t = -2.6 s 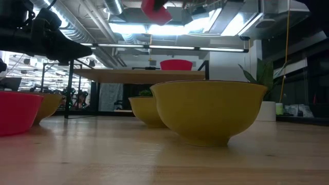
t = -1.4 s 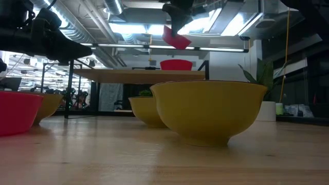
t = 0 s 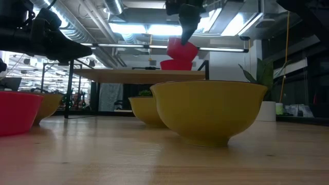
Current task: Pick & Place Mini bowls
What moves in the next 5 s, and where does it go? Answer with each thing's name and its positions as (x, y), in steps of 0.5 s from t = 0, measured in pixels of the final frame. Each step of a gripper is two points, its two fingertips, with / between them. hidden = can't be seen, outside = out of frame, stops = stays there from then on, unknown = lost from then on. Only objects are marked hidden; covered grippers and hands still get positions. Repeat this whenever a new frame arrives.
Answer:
red plastic bowl: (182, 50) (179, 50) (177, 51) (177, 53) (177, 56) (177, 56) (177, 56) (177, 60) (177, 65) stops
robot's right gripper: (183, 45)/(183, 45) (180, 44)/(180, 44) (181, 45)/(181, 45) (181, 45)/(181, 45) (181, 45)/(181, 45) (174, 42)/(174, 43) (174, 43)/(174, 43) (173, 53)/(173, 53) (168, 45)/(169, 45) (153, 9)/(154, 10) outside

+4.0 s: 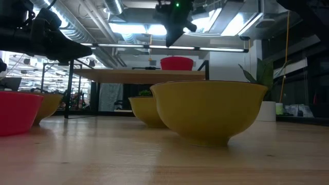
robot's right gripper: (168, 45)/(169, 45) (153, 9)/(154, 10) outside outside outside outside outside outside outside outside outside

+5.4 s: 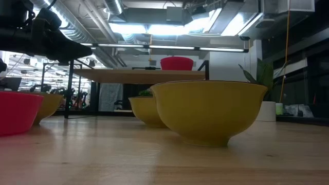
robot's left gripper: (92, 53)/(90, 50) (92, 53)/(90, 50) (89, 38)/(86, 31) (68, 2)/outside outside outside outside outside outside outside outside

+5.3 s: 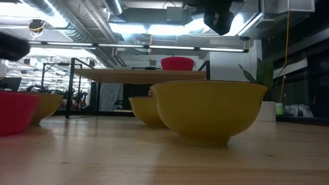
red plastic bowl: (0, 113) (7, 113) (4, 113) (8, 111) (12, 109) (33, 80) (91, 19) (134, 5) (153, 2) (164, 12) (168, 20)
robot's left gripper: outside outside outside outside outside outside outside outside outside outside (171, 15)/(171, 15)
robot's right gripper: outside outside outside outside outside outside outside outside outside outside outside/(164, 2)

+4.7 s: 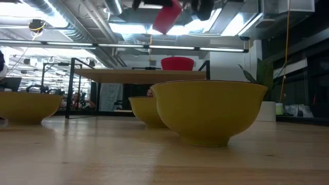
red plastic bowl: (168, 16) (168, 22) (168, 27) (169, 33) (173, 38) (173, 42) (174, 48) (175, 50) (175, 52) (175, 53) (177, 51)
robot's left gripper: (172, 5)/(172, 5) (169, 23)/(169, 23) (165, 31)/(165, 31) (171, 25)/(171, 25) (175, 46)/(175, 46) (175, 33)/(175, 33) (175, 44)/(175, 44) stops
robot's right gripper: outside outside/(167, 12) (166, 6)/(167, 15) (189, 0)/(189, 9) (215, 5)/(213, 14) (216, 9)/(215, 17) (216, 10)/(214, 17) (215, 10)/(213, 18) (215, 13)/(213, 20) stops

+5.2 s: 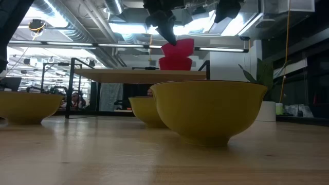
red plastic bowl: (178, 49) (176, 52) (175, 54) (174, 56) (174, 56) (174, 57) (174, 59) stops
robot's left gripper: (175, 45)/(175, 45) (170, 48)/(170, 48) (171, 48)/(170, 48) (171, 48)/(170, 48) (180, 32)/(179, 31) (178, 41)/(178, 41) (179, 47)/(179, 47) (177, 24)/(177, 23) outside (135, 3)/(135, 3) (97, 20)/(97, 20)
robot's right gripper: (216, 14)/(214, 21) (215, 13)/(213, 20) (213, 12)/(212, 19) (213, 12)/(212, 19) (213, 13)/(212, 19) (214, 13)/(212, 19) (214, 13)/(212, 19) (213, 14)/(212, 20) (213, 14)/(212, 20) (217, 14)/(217, 21) (229, 27)/(227, 36)

